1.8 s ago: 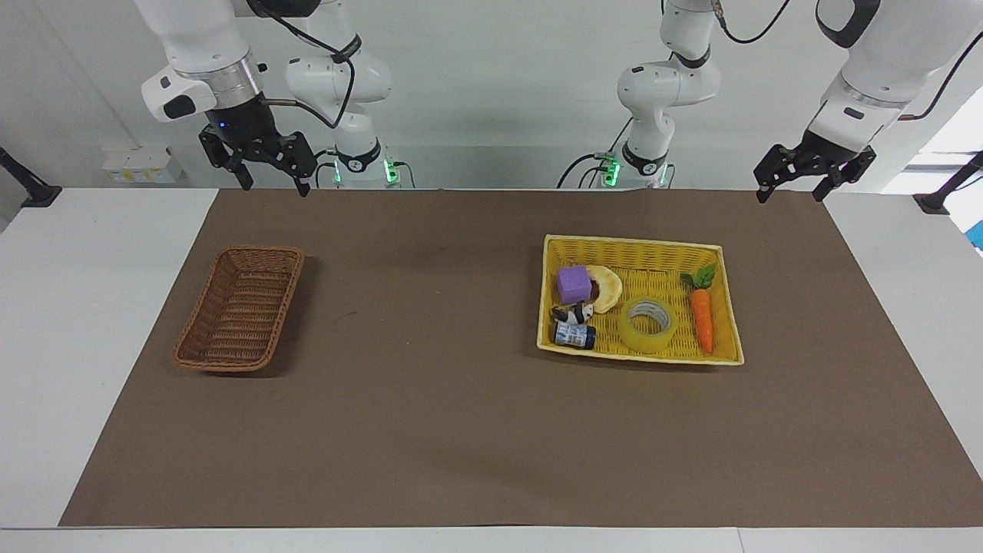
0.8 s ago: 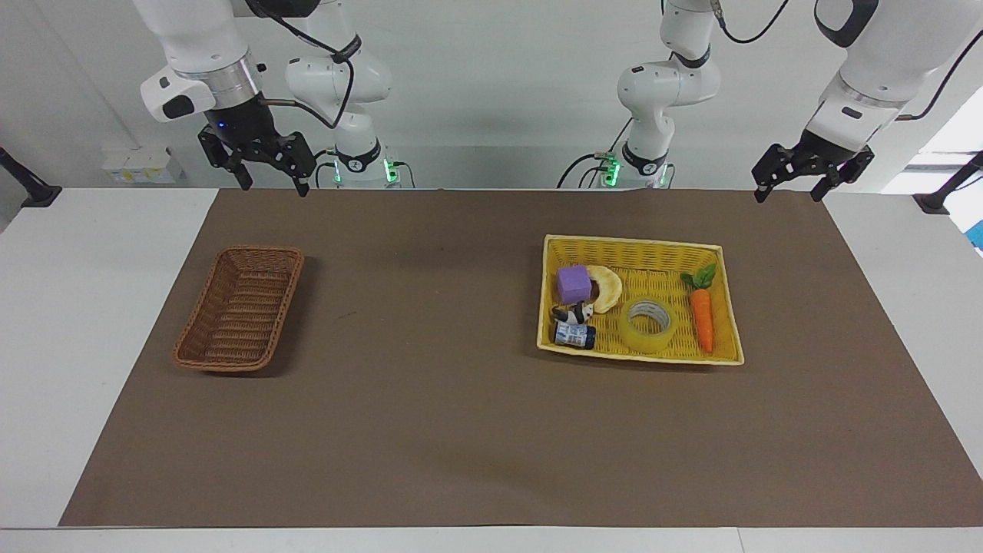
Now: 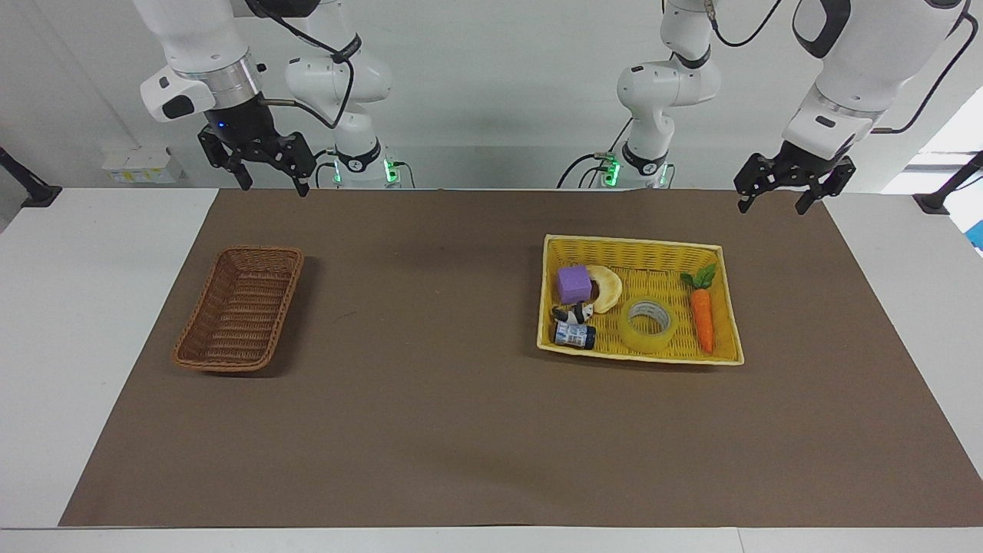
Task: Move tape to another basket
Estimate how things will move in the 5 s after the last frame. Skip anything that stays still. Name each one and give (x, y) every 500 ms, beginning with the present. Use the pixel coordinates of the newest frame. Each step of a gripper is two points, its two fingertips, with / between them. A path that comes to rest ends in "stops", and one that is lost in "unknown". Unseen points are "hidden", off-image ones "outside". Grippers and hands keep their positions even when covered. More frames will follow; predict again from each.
yellow tape roll: (647, 324) (647, 324) (647, 324) (647, 324) (647, 324) (648, 320) (665, 305) (699, 274) (711, 238) (673, 230) (582, 237)
robot's left gripper: (745, 209)/(799, 210) (714, 243)/(766, 244) (683, 283)/(731, 284) (655, 307)/(698, 309) (650, 319)/(673, 318) (663, 317)/(672, 317) (699, 295)/(710, 294) (735, 248)/(747, 246) (740, 221)/(752, 220) (695, 239)/(706, 239) (591, 240)/(602, 242)
robot's right gripper: (251, 186)/(304, 192) (251, 186)/(304, 192) (249, 186)/(302, 192) (249, 186)/(302, 192) (249, 186)/(302, 192) (249, 186)/(301, 192) (249, 186)/(301, 192) (248, 186)/(301, 192) (246, 186)/(299, 192) (271, 225)/(323, 219) (376, 257)/(424, 242)

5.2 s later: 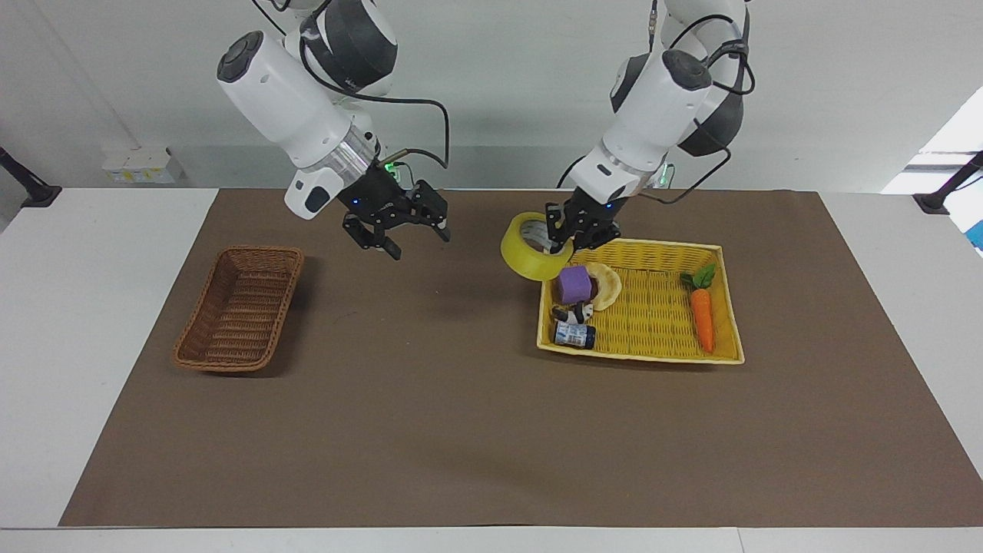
yellow tape roll: (536, 247) (480, 261) (440, 251) (429, 247) (427, 248) (402, 243) (349, 231) (266, 247) (247, 270) (241, 289) (241, 294)
robot's left gripper: (550, 258)/(561, 261) (492, 274)/(503, 277) (452, 254)/(462, 258) (441, 253)/(451, 257) (442, 254)/(452, 258) (467, 213)/(504, 227) (558, 234)/(597, 234) (672, 237)/(716, 234) (760, 199)/(812, 197) stops
robot's right gripper: (403, 253)/(448, 237) (416, 258)/(459, 236) (407, 264)/(449, 241) (403, 263)/(443, 239) (420, 258)/(436, 249) (422, 259)/(422, 259) (360, 244)/(360, 244) (261, 257)/(261, 257) (248, 278)/(248, 278) (241, 299)/(241, 299) (242, 305)/(243, 305)

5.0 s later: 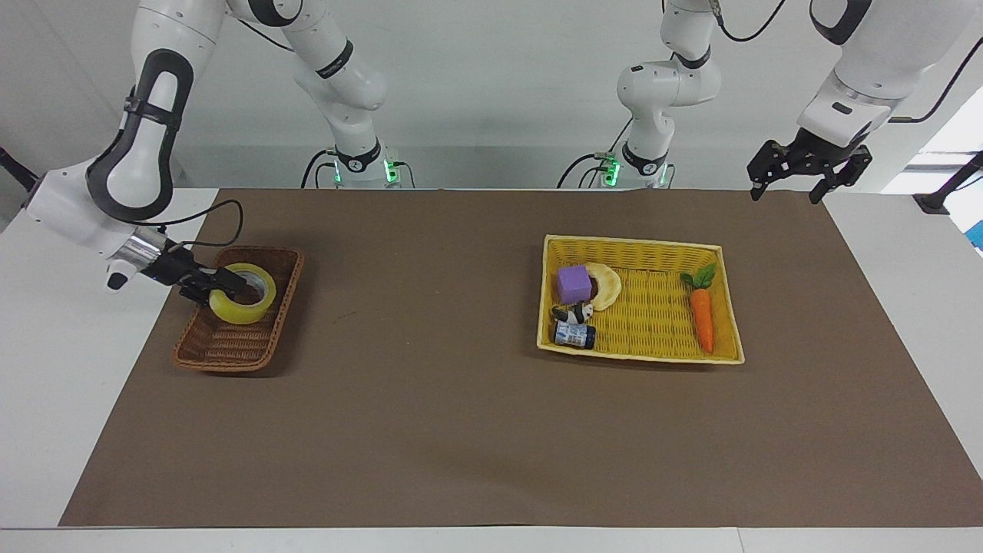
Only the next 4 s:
yellow tape roll: (241, 293) (241, 305) (237, 309) stops
robot's right gripper: (242, 305)/(243, 305) (229, 311)/(249, 303) (190, 315)/(227, 308) (196, 302)/(245, 307) (240, 257)/(288, 267) (249, 206)/(299, 217) (208, 176)/(260, 185) stops

